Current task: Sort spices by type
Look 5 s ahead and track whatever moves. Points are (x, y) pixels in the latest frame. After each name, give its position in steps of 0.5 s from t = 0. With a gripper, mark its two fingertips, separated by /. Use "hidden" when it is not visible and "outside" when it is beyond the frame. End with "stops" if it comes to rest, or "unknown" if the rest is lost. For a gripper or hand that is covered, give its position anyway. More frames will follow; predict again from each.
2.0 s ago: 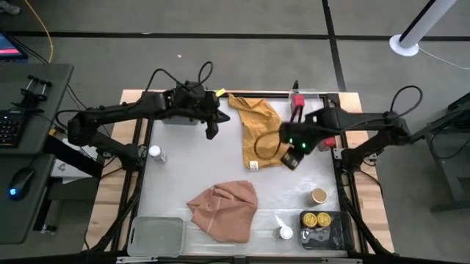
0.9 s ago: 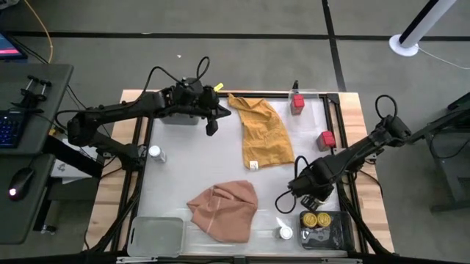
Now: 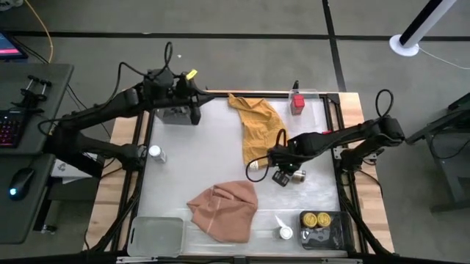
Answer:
spice jar with wooden lid: (297, 176) (298, 179) (298, 181) (292, 177) (268, 154) (244, 129) (238, 118) (235, 117) (234, 117) (209, 111) (179, 103)
robot's left gripper: (215, 96)/(215, 96) (220, 106)/(220, 106) (220, 107)/(220, 107) (220, 107)/(220, 107) (225, 106)/(226, 112) (223, 111)/(221, 131) (234, 106)/(237, 125) (238, 109)/(239, 129) (239, 111)/(239, 125) (219, 96)/(223, 109) (185, 86)/(193, 93)
robot's right gripper: (284, 170)/(284, 170) (284, 176)/(289, 165) (292, 188)/(295, 173) (288, 185)/(292, 172) (260, 161)/(264, 148) (242, 134)/(246, 119) (237, 128)/(242, 113) (235, 130)/(238, 115) (235, 130)/(238, 114) (243, 114)/(249, 97) (251, 116)/(259, 102)

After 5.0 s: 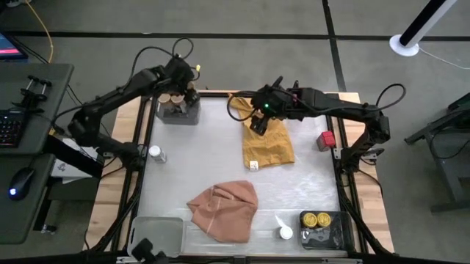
spice jar with wooden lid: (179, 103) (183, 103) (187, 103) stops
spice bottle with white cap: (157, 154) (157, 154) (157, 154) (157, 154) (157, 154) (157, 154) (157, 154) (157, 154) (177, 162) (170, 177) hidden
robot's left gripper: (185, 86)/(193, 93) (186, 93)/(194, 98) (187, 96)/(196, 101) (183, 90)/(197, 97) (187, 114)/(196, 127) (154, 142)/(164, 156) (153, 147)/(159, 163) (154, 151)/(156, 158) (184, 146)/(183, 155) (161, 190)/(160, 199) (131, 226)/(131, 236)
robot's right gripper: (251, 116)/(259, 102) (249, 120)/(258, 106) (249, 120)/(257, 107) (249, 121)/(257, 107) (249, 119)/(257, 106) (247, 118)/(255, 104) (247, 118)/(255, 104) (247, 118)/(255, 104) (253, 125)/(264, 114) (253, 149)/(262, 135) (254, 161)/(262, 146)

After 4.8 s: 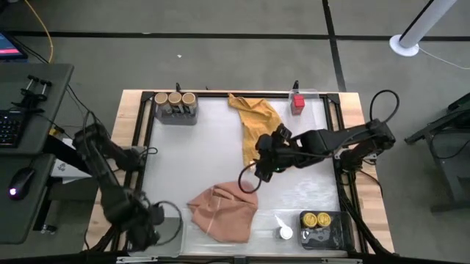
spice bottle with white cap: (283, 233) (283, 233) (283, 233) (283, 233) (283, 233) (283, 233) hidden hidden (279, 221) hidden (255, 173)
robot's left gripper: (139, 220)/(139, 230) (137, 222)/(135, 232) (139, 221)/(135, 236) (142, 218)/(137, 235) (188, 185)/(189, 201) (209, 153)/(212, 170) (211, 160)/(213, 168) (212, 164)/(212, 164) stops
robot's right gripper: (254, 159)/(262, 144) (253, 159)/(262, 144) (253, 158)/(262, 143) (253, 157)/(262, 141) (267, 185)/(271, 169) (289, 227)/(289, 225) (286, 237)/(286, 237) (285, 232)/(285, 232) (274, 207)/(274, 207) (248, 173)/(248, 173) (259, 171)/(259, 171)

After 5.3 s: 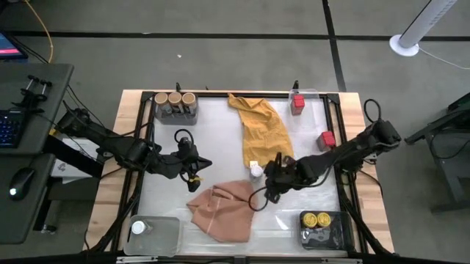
spice bottle with white cap: (256, 173) (248, 176) (235, 183) (233, 184) (232, 184) (232, 184) stops
robot's left gripper: (212, 163)/(212, 163) (212, 163)/(212, 163) (211, 162)/(211, 162) (213, 168)/(213, 168) (223, 198)/(223, 198) (228, 191)/(228, 191) (231, 183)/(231, 183) (224, 177)/(224, 177) (225, 194)/(225, 194) stops
robot's right gripper: (270, 180)/(270, 180) (253, 175)/(253, 175) (244, 171)/(244, 171) (242, 171)/(242, 171) (242, 173)/(242, 173) (242, 174)/(242, 174) (243, 176)/(243, 176) (242, 173)/(242, 173) stops

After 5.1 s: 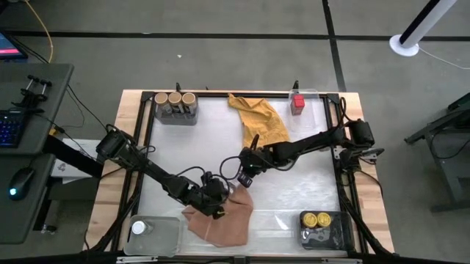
robot's left gripper: (228, 194)/(228, 194) (234, 187)/(234, 187) (236, 175)/(236, 175) (220, 185)/(220, 185) (228, 204)/(228, 204) (224, 204)/(224, 204) (226, 200)/(226, 200) (226, 197)/(226, 197) (227, 191)/(227, 191) (229, 183)/(229, 183) (228, 168)/(228, 168)
robot's right gripper: (242, 172)/(242, 172) (242, 174)/(242, 174) (242, 173)/(242, 173) (239, 173)/(239, 173) (236, 176)/(236, 176) (235, 175)/(235, 175) (235, 175)/(235, 175) (234, 176)/(234, 176) (233, 176)/(233, 176) (233, 175)/(233, 175) (232, 181)/(232, 181)

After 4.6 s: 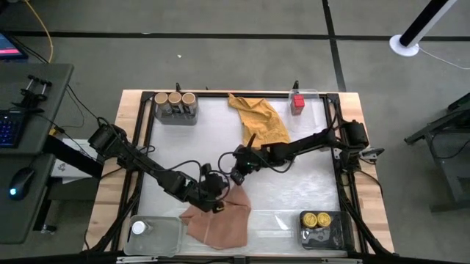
spice bottle with white cap: (225, 188) hidden (225, 175) (225, 175) (225, 175) (225, 175) hidden hidden (203, 191) hidden hidden
robot's left gripper: (229, 181)/(229, 181) (228, 168)/(228, 168) (226, 162)/(226, 162) (221, 166)/(222, 174) (220, 159)/(221, 177) (226, 164)/(230, 180) (225, 168)/(229, 184) (226, 171)/(227, 179) (193, 193)/(190, 202) (160, 226)/(155, 235) (158, 223)/(153, 232)
robot's right gripper: (233, 175)/(233, 175) (233, 179)/(233, 179) (235, 171)/(235, 171) (251, 161)/(251, 161) (262, 177)/(262, 177) (264, 175)/(264, 175) (264, 175)/(264, 175) (265, 175)/(265, 175) (264, 174)/(264, 174) (264, 170)/(264, 170) (264, 169)/(264, 169)

